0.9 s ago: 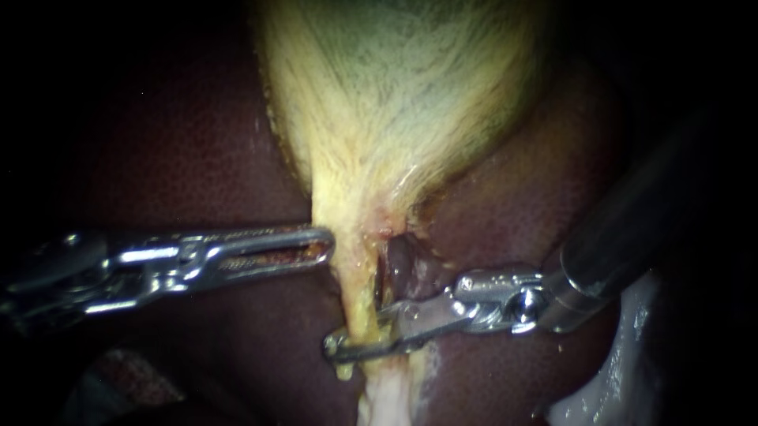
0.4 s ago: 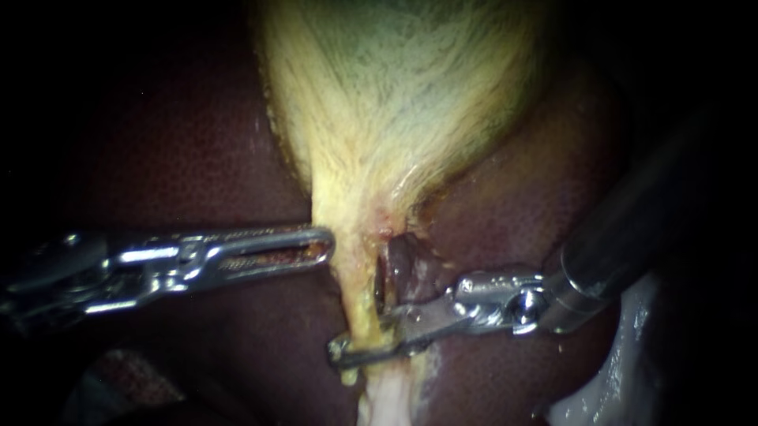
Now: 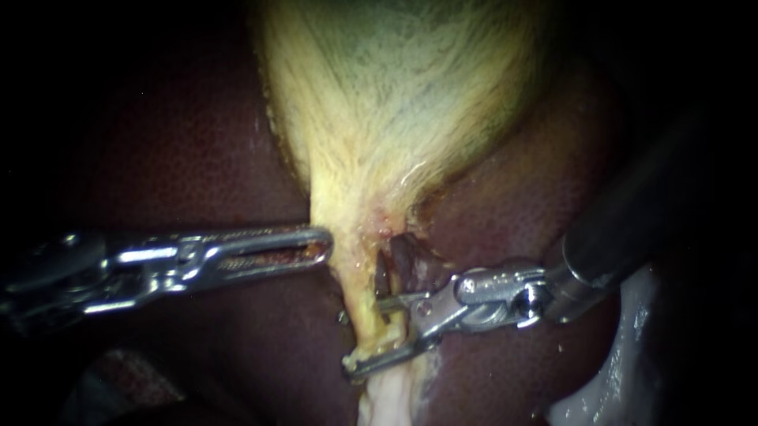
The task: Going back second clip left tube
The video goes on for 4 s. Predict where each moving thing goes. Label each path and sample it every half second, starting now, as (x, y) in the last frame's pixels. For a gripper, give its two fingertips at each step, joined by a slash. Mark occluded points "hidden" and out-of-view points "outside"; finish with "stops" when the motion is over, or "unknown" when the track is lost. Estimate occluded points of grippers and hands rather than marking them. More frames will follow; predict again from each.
white surgical clip: (373, 348) (366, 346) (353, 362) (370, 354) (366, 344) (367, 339) (367, 335) stops
left gripper: (332, 241)/(330, 248) (332, 241)/(330, 248) (333, 241)/(330, 248) (332, 241)/(330, 248) (332, 241)/(330, 248) (332, 241)/(330, 248) (332, 241)/(331, 248) (346, 235)/(344, 242) (380, 227)/(378, 234)
right gripper: (341, 317)/(349, 375) (333, 303)/(342, 370) (316, 320)/(327, 385) (337, 314)/(353, 380) (359, 313)/(365, 373) (410, 285)/(418, 348) (460, 253)/(469, 322) (471, 228)/(481, 305) (471, 225)/(481, 304)

